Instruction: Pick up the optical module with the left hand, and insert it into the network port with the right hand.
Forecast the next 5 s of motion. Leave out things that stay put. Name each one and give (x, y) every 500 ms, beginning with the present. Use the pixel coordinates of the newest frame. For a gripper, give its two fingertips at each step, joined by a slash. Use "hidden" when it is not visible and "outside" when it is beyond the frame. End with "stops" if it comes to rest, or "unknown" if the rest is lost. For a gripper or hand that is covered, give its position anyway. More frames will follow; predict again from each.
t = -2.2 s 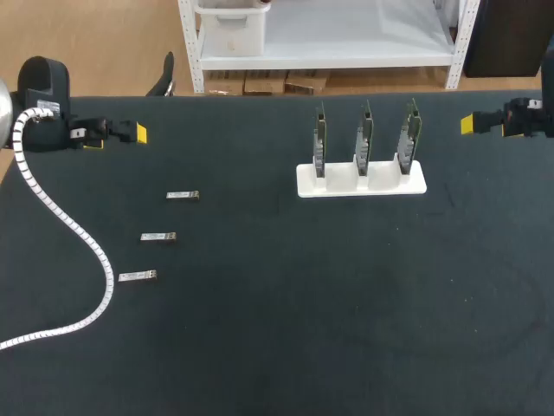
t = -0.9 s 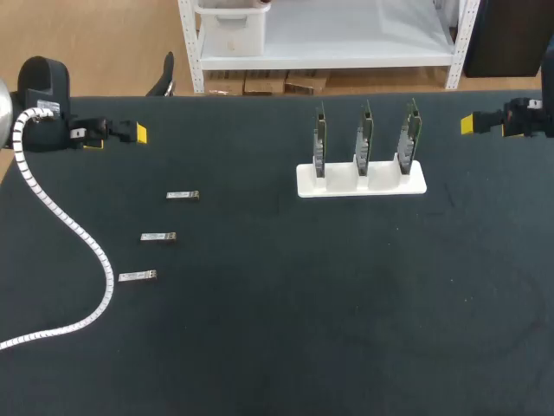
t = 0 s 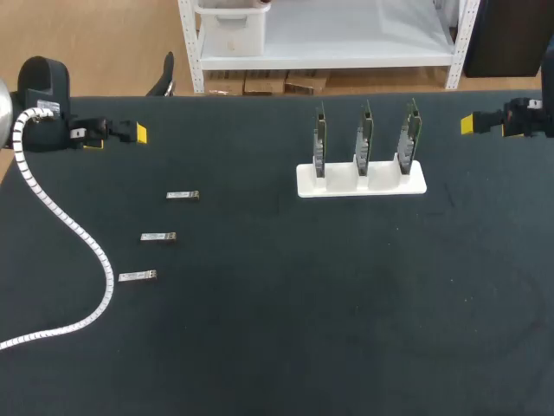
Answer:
robot's left gripper: (102, 143)/(142, 138) (100, 141)/(138, 153) (104, 135)/(125, 166) (113, 132)/(117, 169) (134, 142)/(130, 187) (153, 159)/(147, 200) (155, 166)/(152, 206) (164, 172)/(161, 211) (171, 172)/(170, 209) (173, 176)/(173, 213) (169, 180)/(169, 217)

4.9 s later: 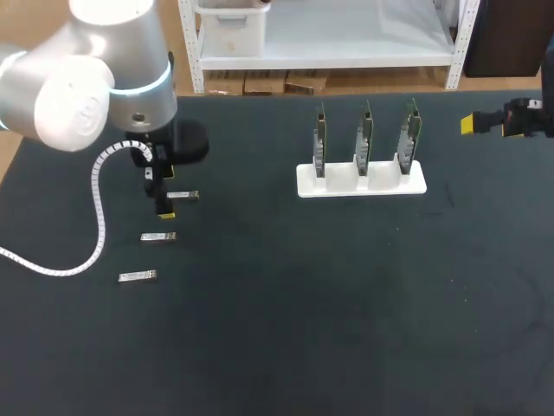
silver optical module: (183, 196) (183, 196) (183, 196) (187, 171) (192, 146) (195, 115) (197, 84) (252, 71) (294, 64) (315, 68) (325, 73)
robot's left gripper: (168, 178)/(168, 215) (170, 183)/(169, 219) (171, 188)/(170, 211) (168, 196)/(168, 201) (179, 136)/(180, 141) (175, 91)/(175, 96) (194, 98)/(194, 102) (250, 82)/(250, 88) (294, 78)/(294, 83) (315, 82)/(315, 87) (326, 88)/(326, 93)

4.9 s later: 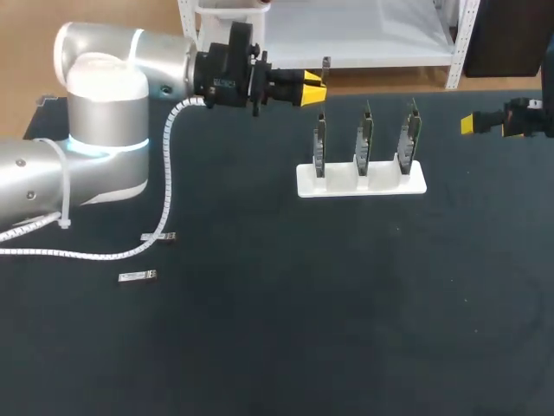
robot's right gripper: (465, 129)/(503, 132) (465, 129)/(503, 132) (462, 95)/(498, 87) (411, 87)/(432, 65) (408, 93)/(413, 72) (385, 99)/(376, 71) (359, 89)/(351, 60) (343, 80)/(336, 52) (333, 81)/(327, 54) (326, 86)/(322, 58) (327, 80)/(324, 58)

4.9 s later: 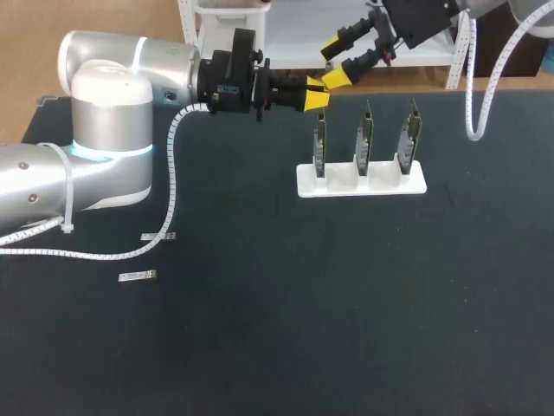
silver optical module: (328, 77) (328, 78) (329, 79) (331, 83) (332, 85) (335, 87) (335, 89) (332, 92) (325, 97) (323, 102) (321, 102)
robot's left gripper: (327, 92)/(327, 97) (327, 92)/(327, 97) (327, 87)/(327, 102) (311, 78)/(311, 114) (295, 102)/(298, 135) (297, 102)/(301, 134) (302, 104)/(305, 135) stops
robot's right gripper: (326, 82)/(324, 56) (327, 73)/(326, 67) (328, 74)/(328, 69) (331, 74)/(330, 69) (332, 76)/(332, 72) (335, 76)/(335, 72) (337, 78)/(336, 74) (333, 83)/(332, 79) (324, 90)/(323, 85) (323, 93)/(322, 89) (320, 94)/(319, 90)

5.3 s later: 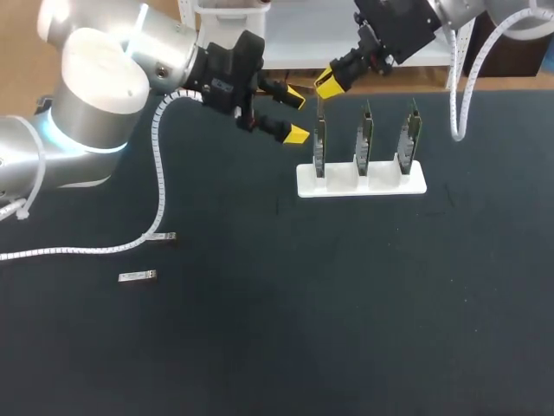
silver optical module: (320, 101) (323, 101) (323, 105) (322, 108) (322, 113) (321, 119) stops
robot's right gripper: (320, 92)/(318, 88) (322, 93)/(320, 89) (320, 94)/(319, 90) (320, 98)/(319, 94) (321, 103)/(319, 93) (342, 100)/(334, 78) (339, 91)/(334, 79) (327, 95)/(327, 95) (319, 102)/(319, 102) (318, 105)/(318, 105) (317, 107)/(317, 107)

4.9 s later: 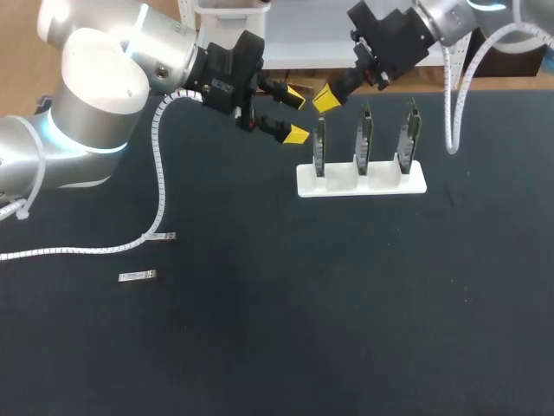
robot's left gripper: (301, 105)/(305, 136) (301, 105)/(305, 136) (301, 105)/(305, 136) (301, 105)/(305, 136) (301, 105)/(305, 136) (301, 105)/(305, 136) (301, 105)/(305, 136) (301, 105)/(305, 136) (301, 105)/(305, 136) (288, 85)/(288, 123) (205, 115)/(198, 156)
robot's right gripper: (317, 106)/(317, 106) (317, 108)/(317, 108) (328, 85)/(328, 85) (375, 85)/(375, 84) (384, 92)/(384, 92) (386, 100)/(386, 100) (386, 101)/(386, 101) (388, 105)/(388, 104) (389, 112)/(386, 98) (391, 118)/(384, 93) (391, 118)/(384, 93)

